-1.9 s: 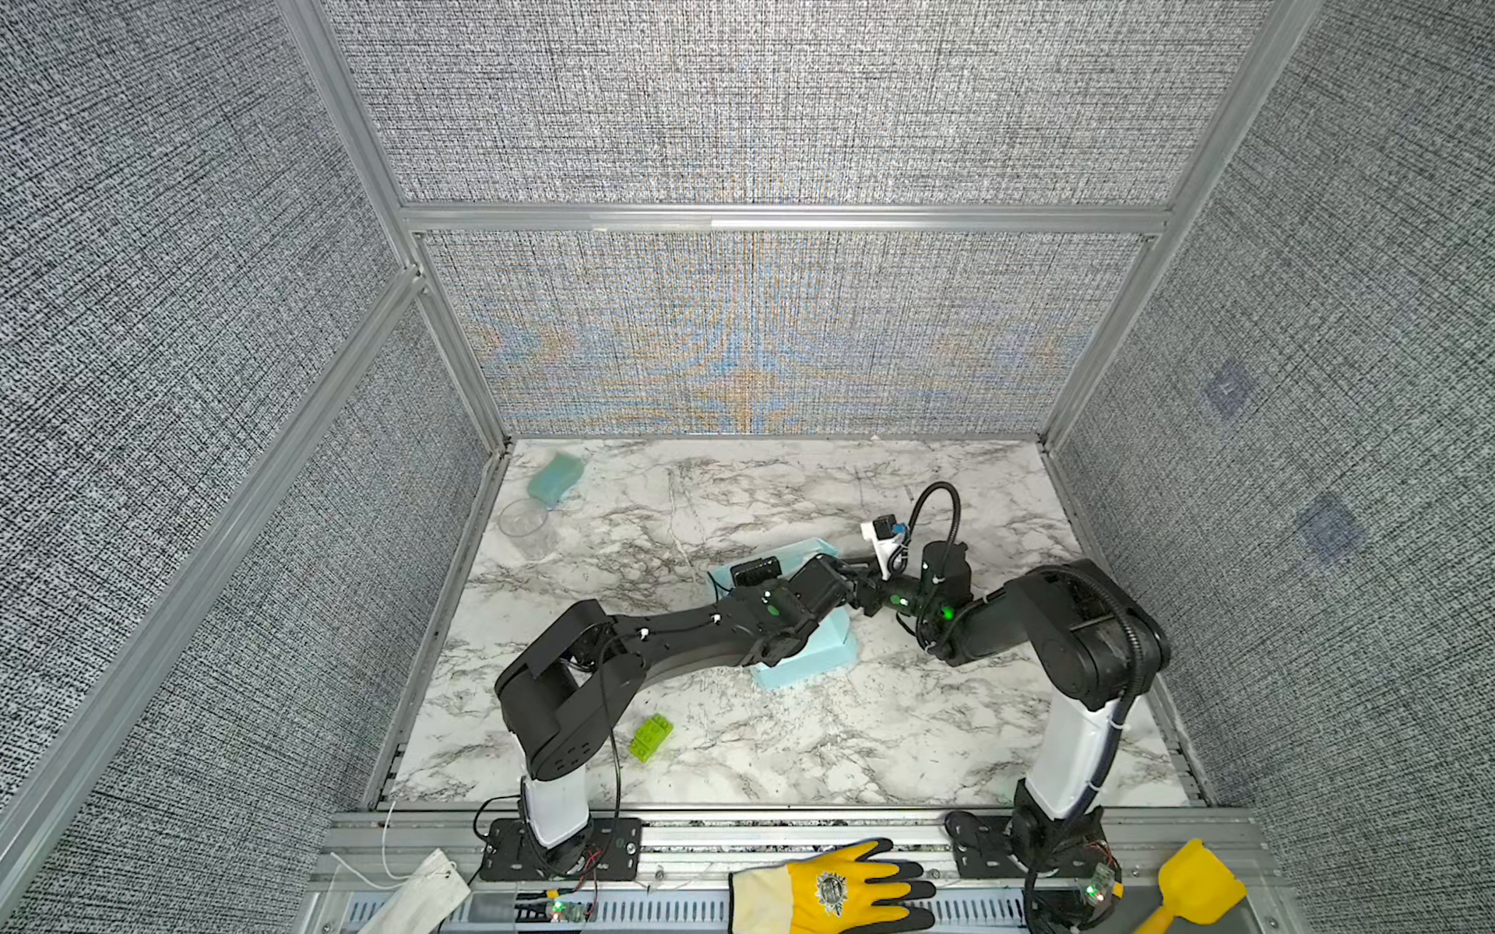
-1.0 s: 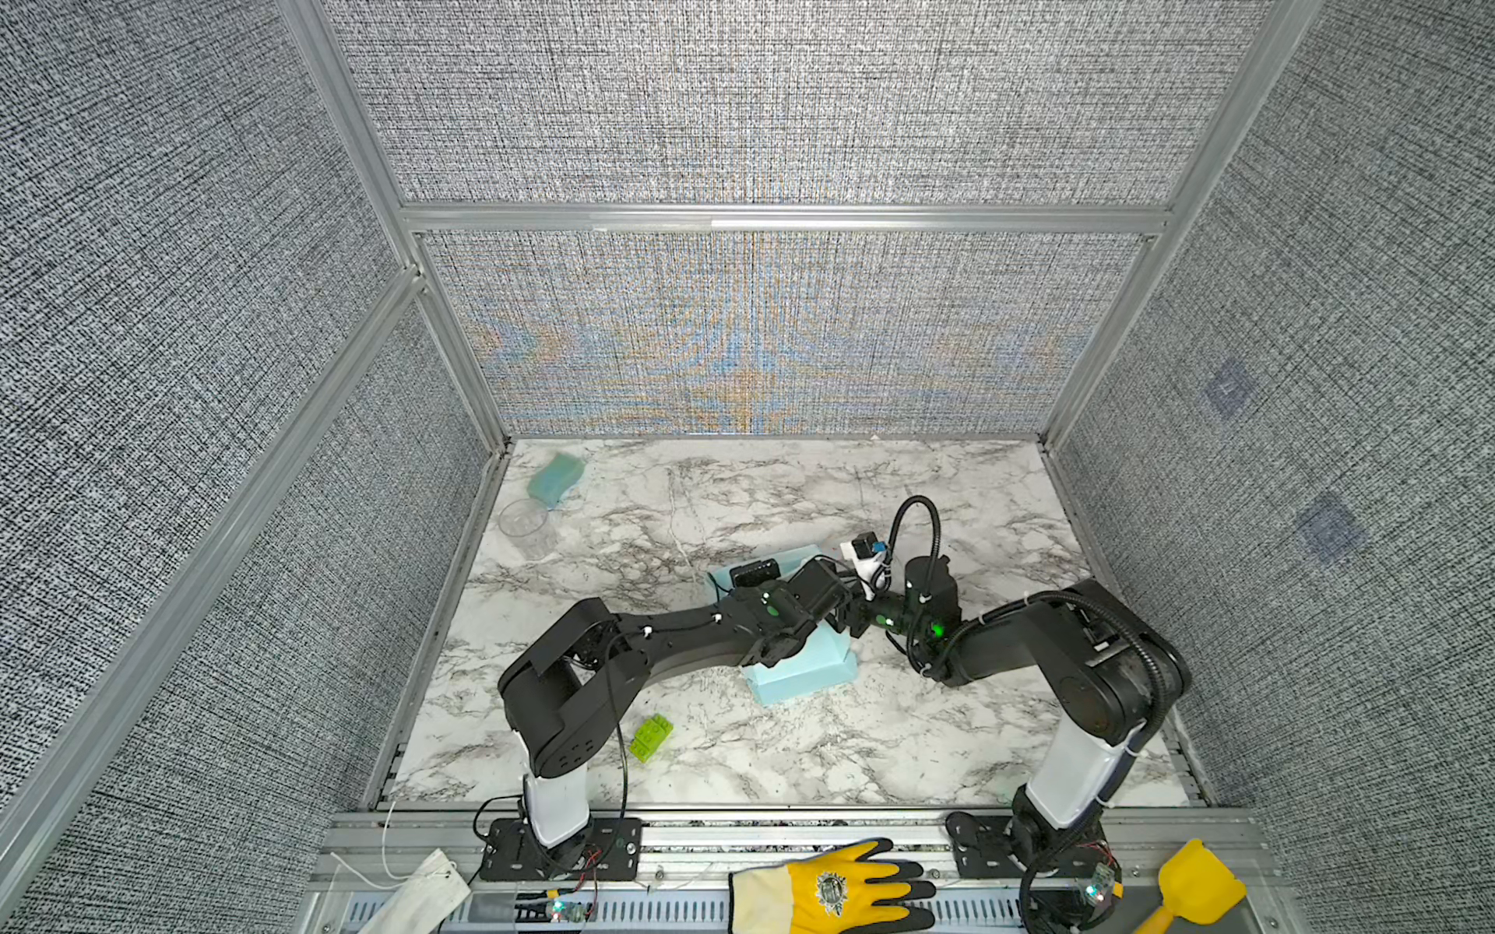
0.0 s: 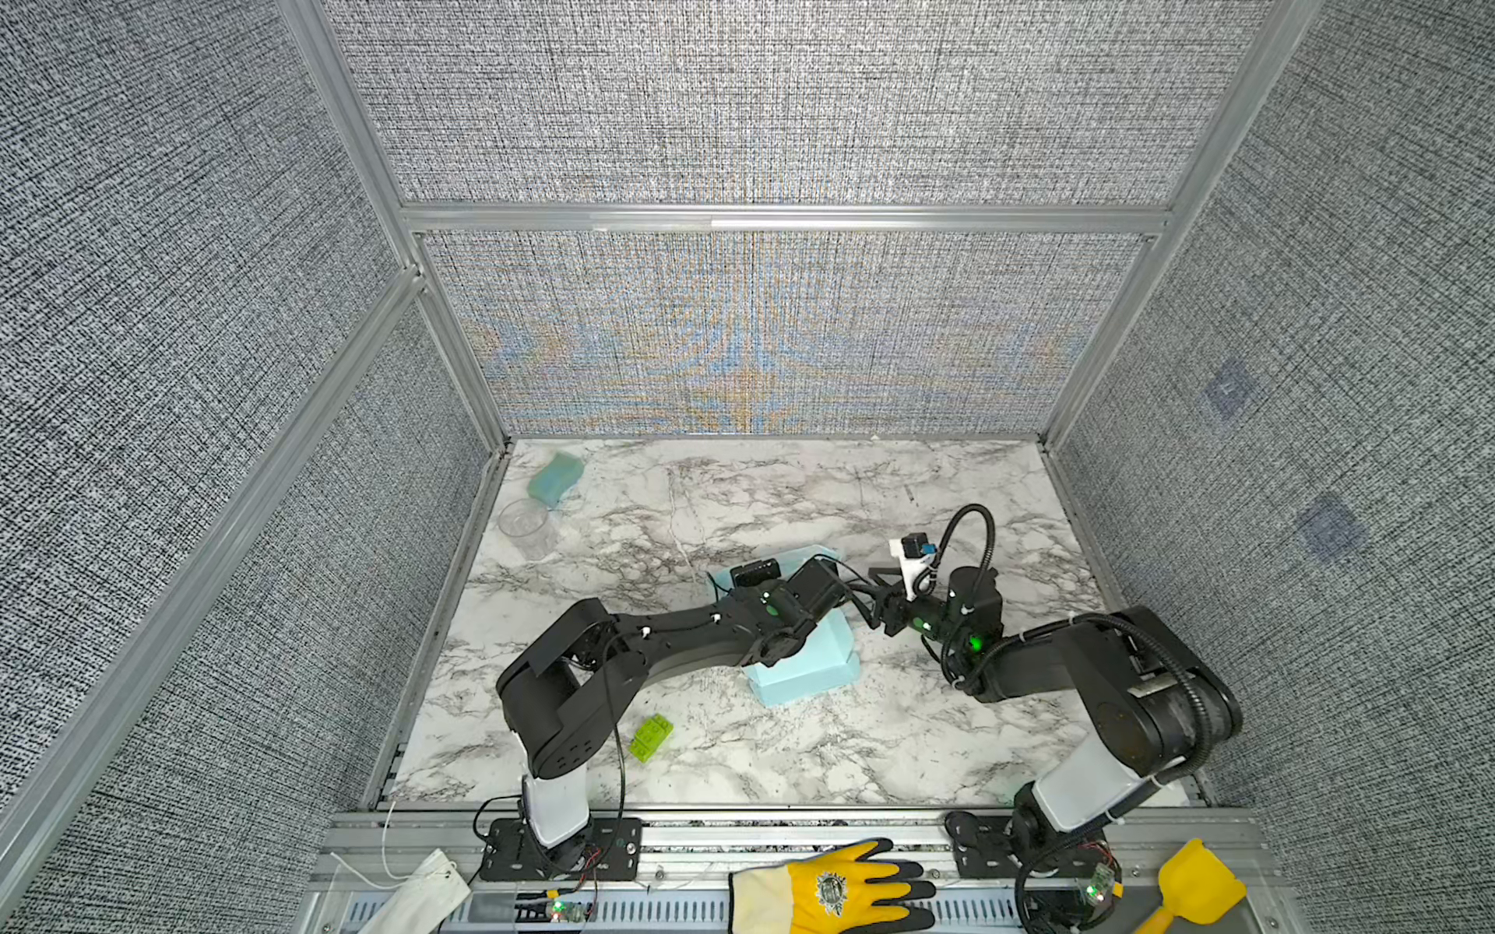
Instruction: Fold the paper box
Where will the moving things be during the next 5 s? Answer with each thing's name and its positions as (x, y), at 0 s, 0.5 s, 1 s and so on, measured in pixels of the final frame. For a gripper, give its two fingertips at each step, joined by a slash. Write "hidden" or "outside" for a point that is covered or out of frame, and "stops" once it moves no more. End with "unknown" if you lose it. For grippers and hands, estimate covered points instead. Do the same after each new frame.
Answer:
light blue paper box: (787, 623) (788, 623) (789, 623) (791, 619) (793, 614) (794, 611) (794, 610) (798, 614) (800, 621) (811, 632) (814, 639)
robot's left gripper: (748, 568)/(749, 569) (749, 567)/(749, 568) (749, 567)/(749, 568) (748, 567)/(749, 568) (749, 567)/(749, 568) (749, 568)/(749, 569) (749, 568)/(749, 569) (753, 568)/(753, 569) (755, 569)/(755, 570) (765, 542)/(777, 564) (723, 537)/(750, 552)
robot's right gripper: (844, 586)/(867, 572) (842, 575)/(858, 567) (820, 582)/(830, 573) (815, 579)/(827, 569) (813, 569)/(826, 558) (808, 573)/(824, 560) (808, 568)/(822, 558) (811, 560)/(826, 550) (821, 554)/(824, 552) (828, 550)/(830, 550) (838, 564)/(840, 563)

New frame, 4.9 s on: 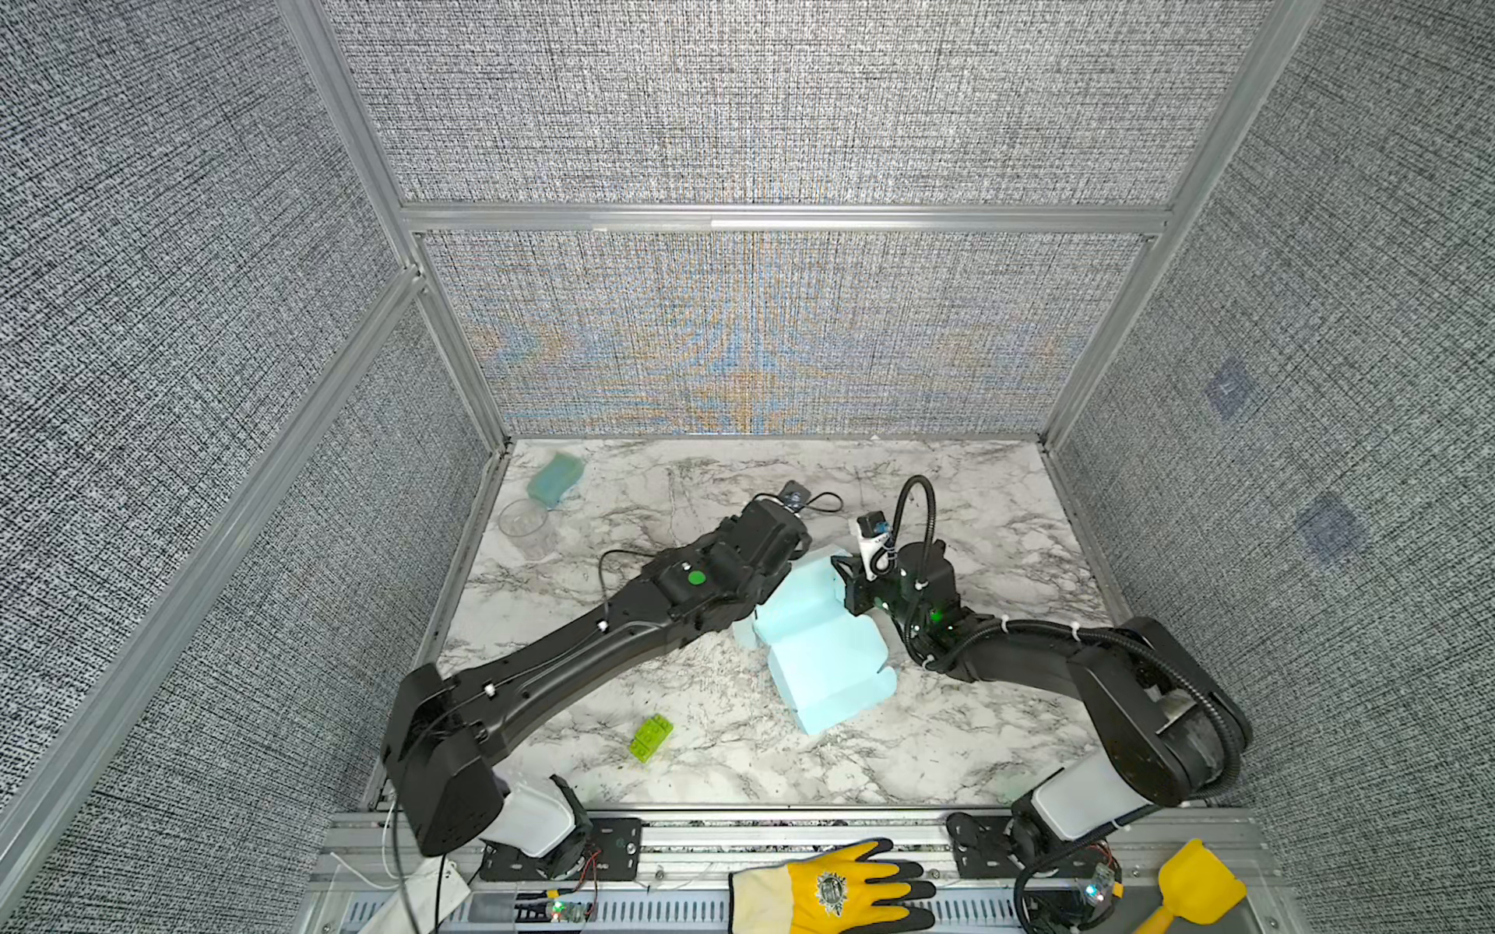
light blue paper box: (813, 640) (820, 635) (818, 621) (820, 623) (815, 622) (815, 623) (818, 624) (823, 625) (820, 625) (798, 620) (790, 619)
robot's left gripper: (740, 529)/(765, 547) (691, 569)/(719, 576) (708, 575)/(732, 579) (751, 583)/(768, 589) (766, 589)/(778, 595) (736, 571)/(754, 579) (719, 597)/(739, 602) (759, 591)/(774, 597) (761, 591)/(772, 595) (743, 584)/(744, 585) (734, 577)/(742, 579)

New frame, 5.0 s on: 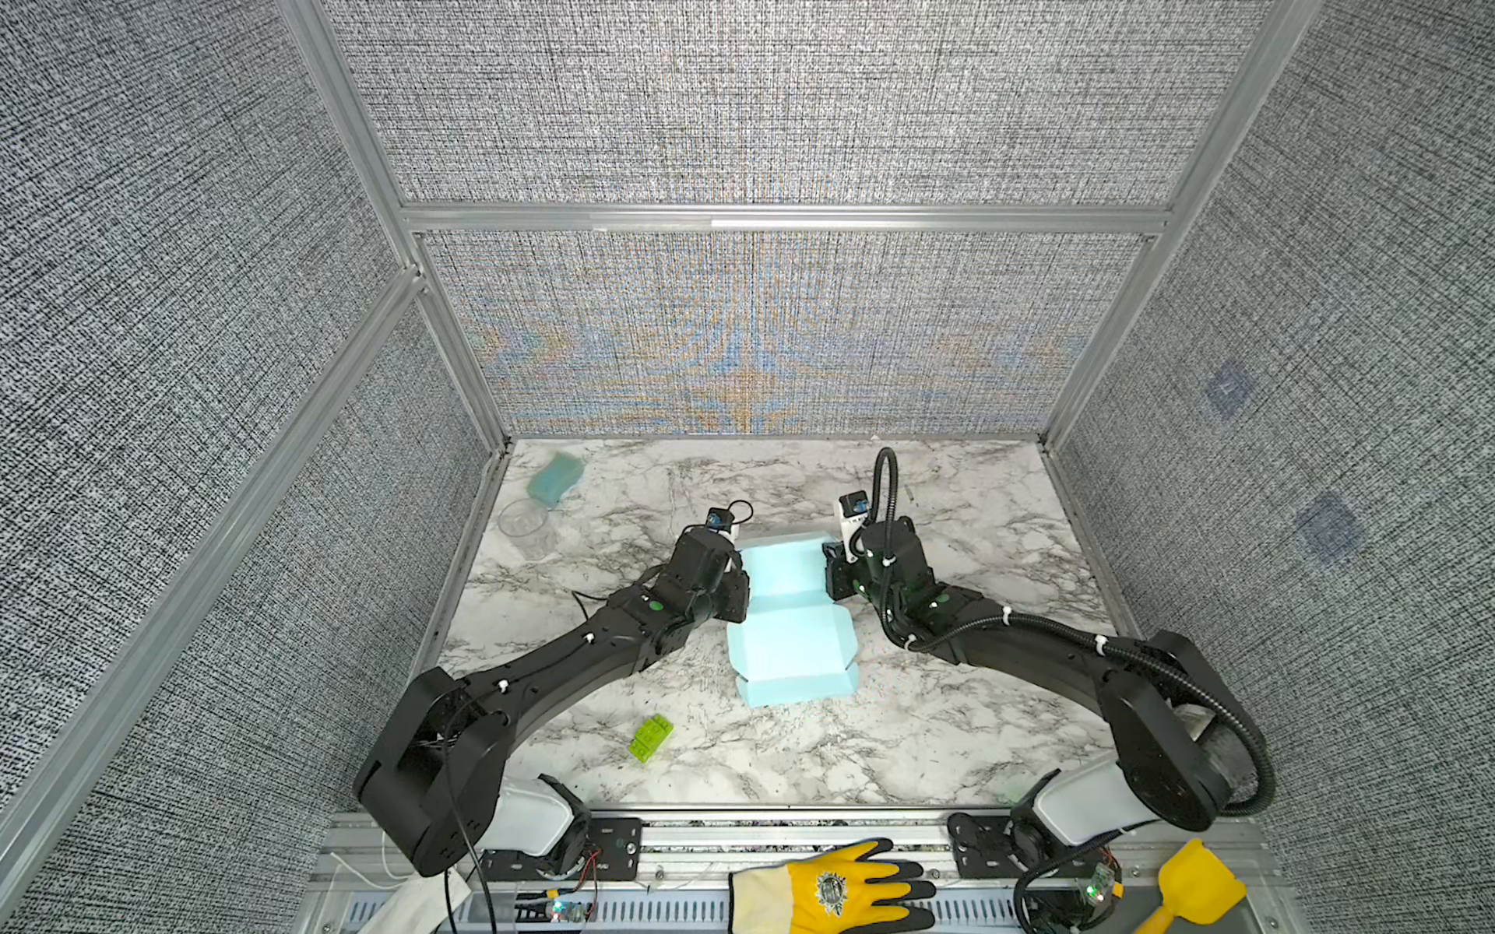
robot's right gripper: (824, 548)/(825, 547) (821, 550)/(823, 549) (819, 551)/(821, 550) (812, 555)/(814, 554) (806, 567)/(823, 562) stops

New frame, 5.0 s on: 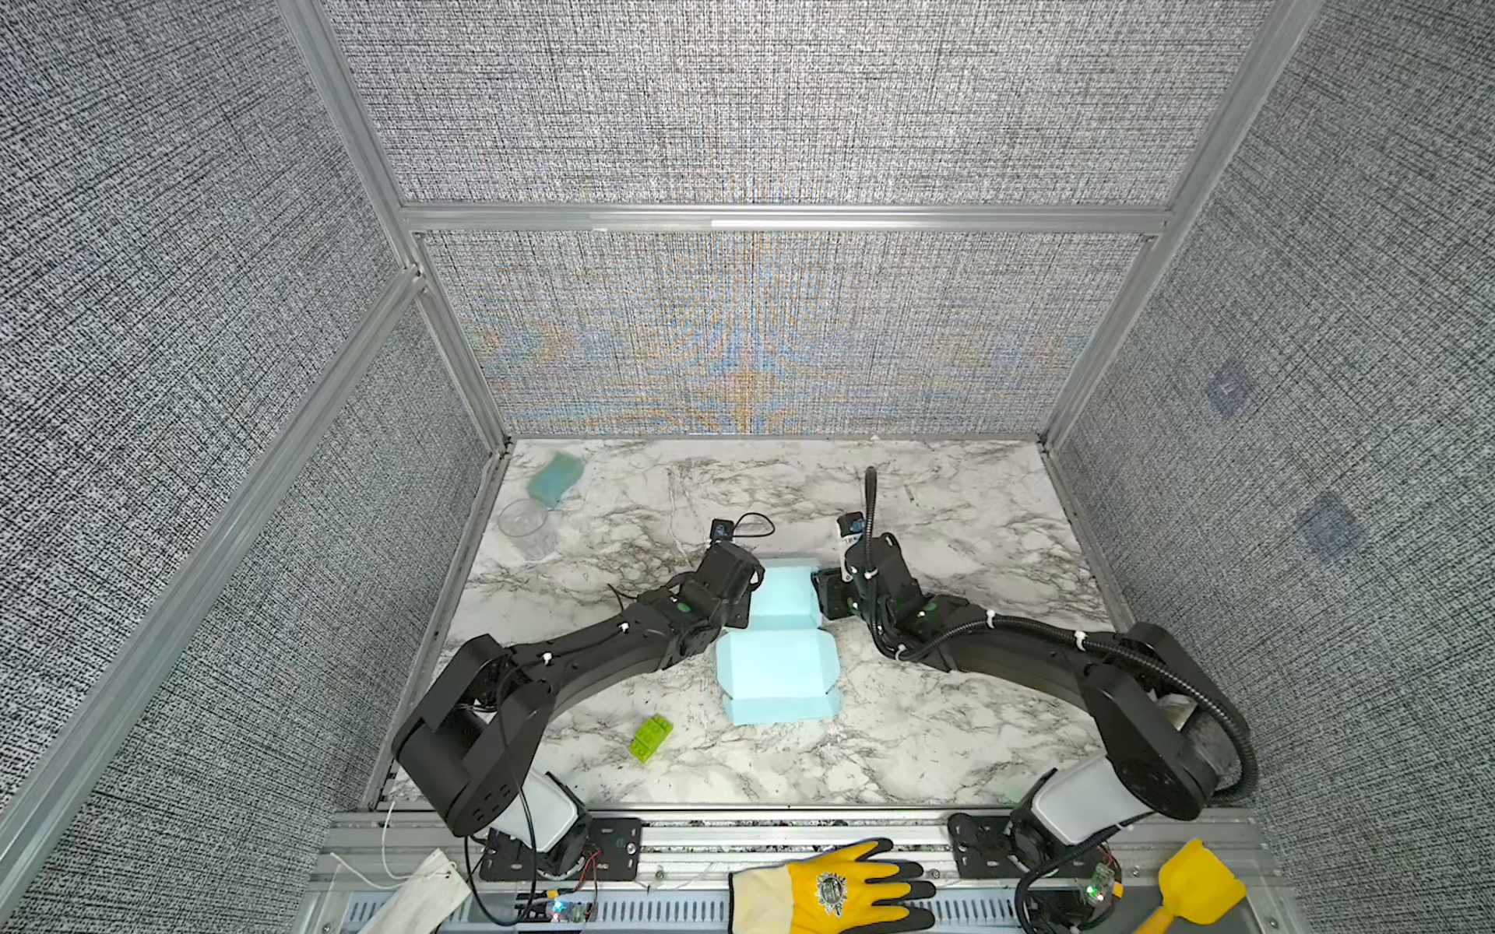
robot's left gripper: (724, 586)/(726, 587) (726, 584)/(729, 585) (730, 582)/(733, 583) (723, 585)/(739, 587) (714, 600)/(739, 603) (740, 596)/(757, 599) (743, 591)/(755, 593) (741, 588)/(754, 590) (738, 582)/(748, 584) (734, 579)/(737, 579) (729, 578)/(732, 578)

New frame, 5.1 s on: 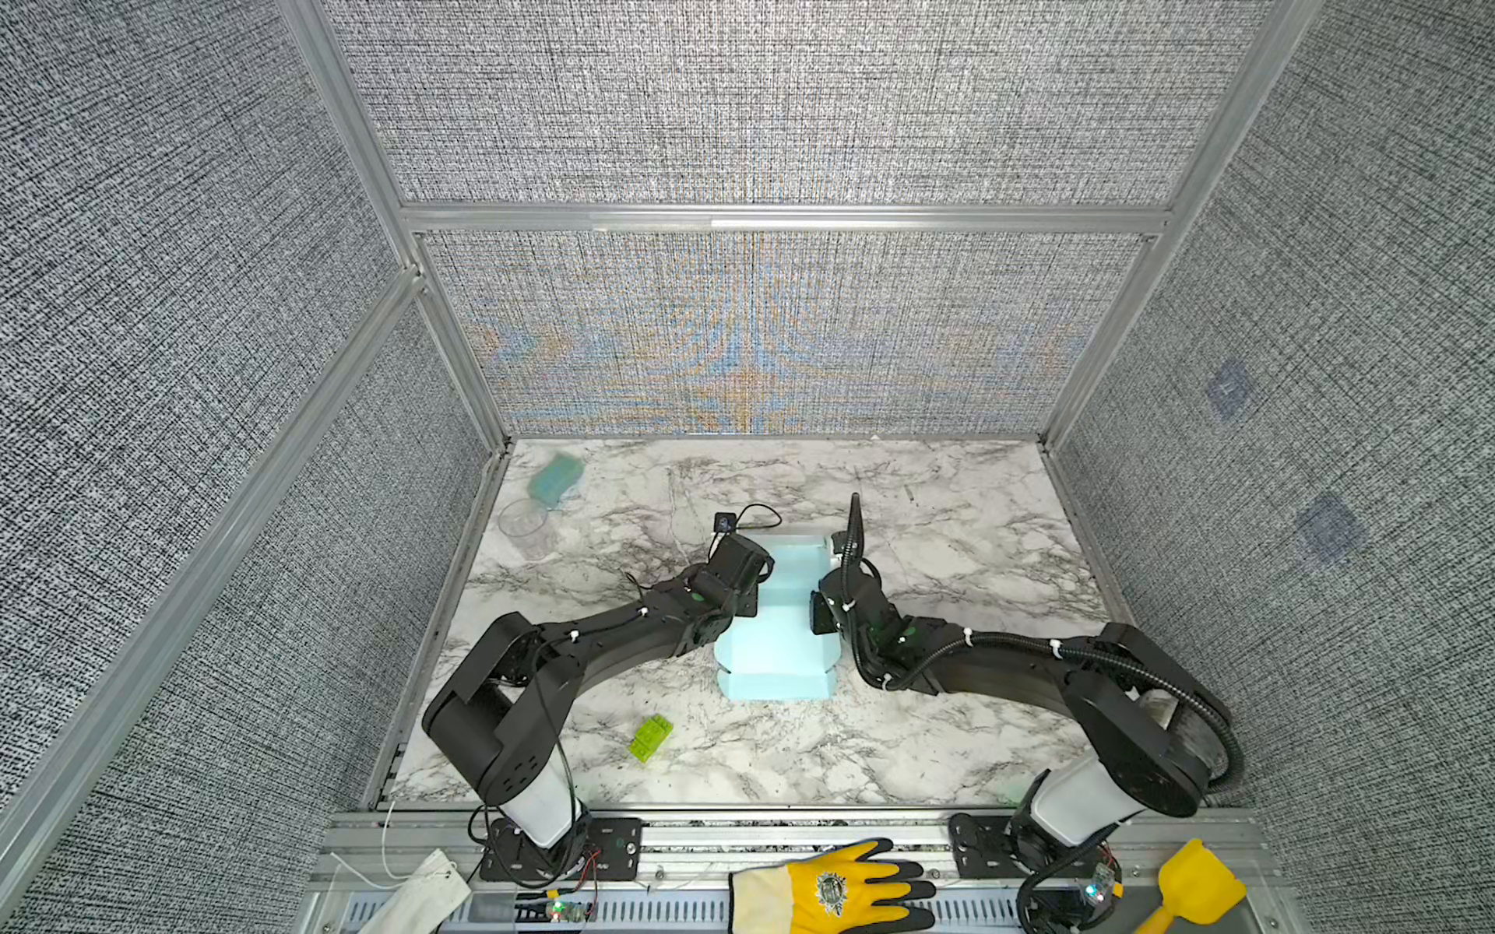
robot's left gripper: (727, 578)/(732, 578) (726, 576)/(757, 579) (712, 564)/(742, 565) (695, 535)/(728, 539) (707, 543)/(737, 549) (721, 581)/(746, 587) (722, 596)/(744, 603) (719, 595)/(740, 601) (714, 590)/(737, 596) (711, 584)/(734, 589) (703, 582)/(730, 588)
robot's right gripper: (823, 583)/(825, 583) (823, 583)/(825, 582) (822, 584)/(824, 583) (813, 566)/(815, 566) (805, 603)/(806, 602) (804, 606)/(806, 605) (799, 604)/(809, 597) (802, 534)/(830, 522) (844, 507)/(885, 511) (846, 541)/(888, 558) (832, 587)/(869, 613)

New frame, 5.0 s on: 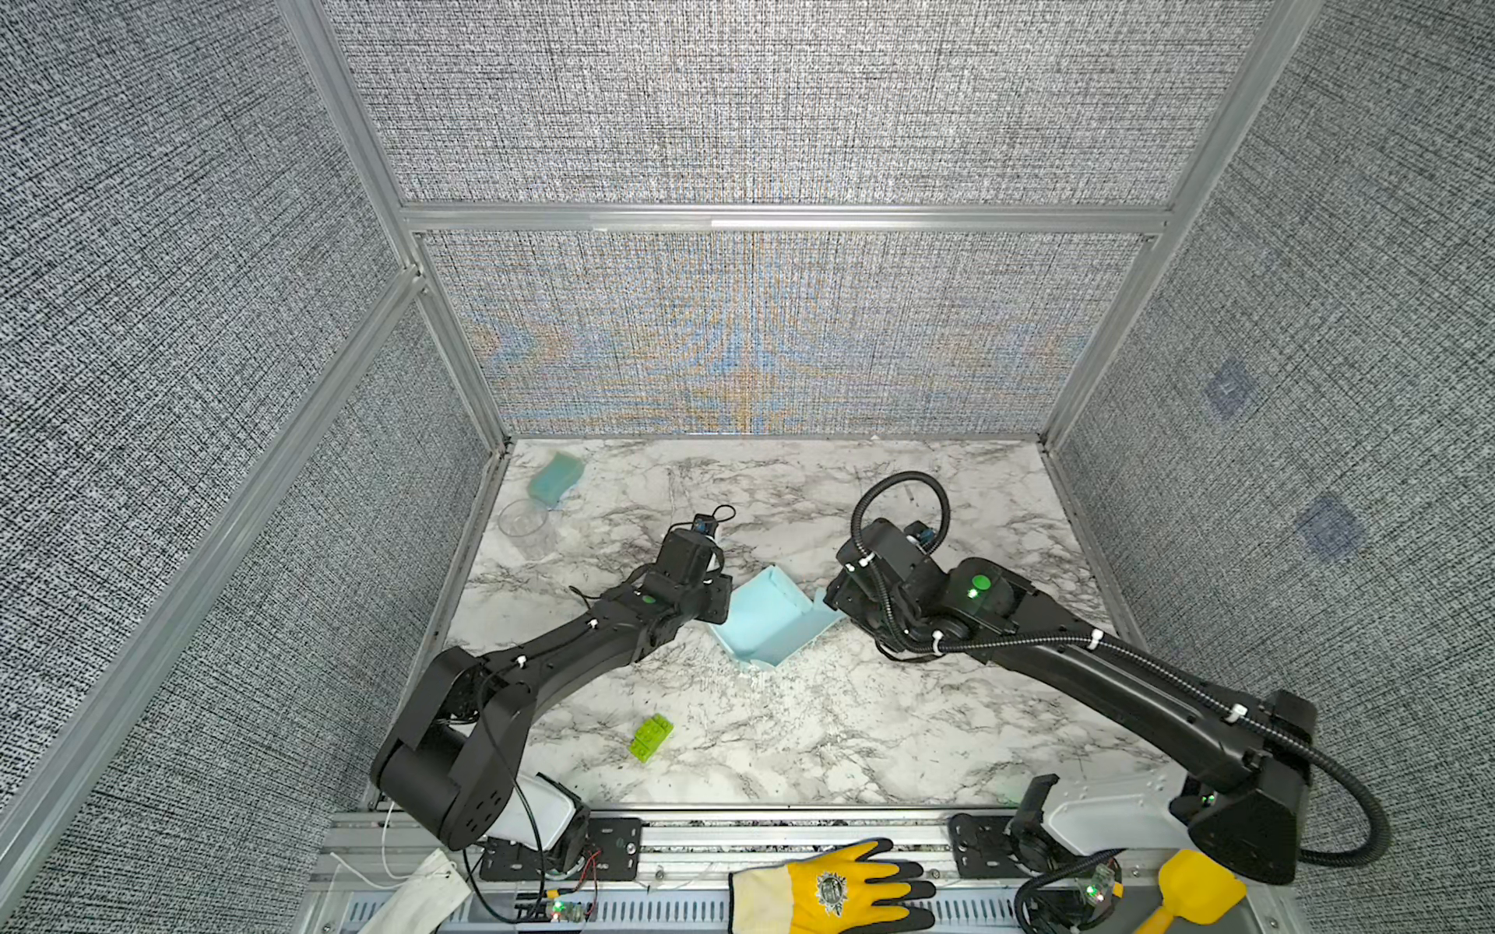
light blue paper box: (776, 616) (772, 616) (774, 615) (783, 611) (796, 608) (808, 605) (808, 600) stops
robot's right gripper: (832, 587)/(869, 613) (817, 600)/(848, 625) (824, 624)/(831, 630) (839, 585)/(840, 585) (867, 570)/(868, 570) (843, 547)/(844, 546) (817, 532)/(820, 528) (805, 496)/(826, 482) (874, 583)/(911, 588) (841, 619)/(874, 628) (857, 608)/(867, 610)

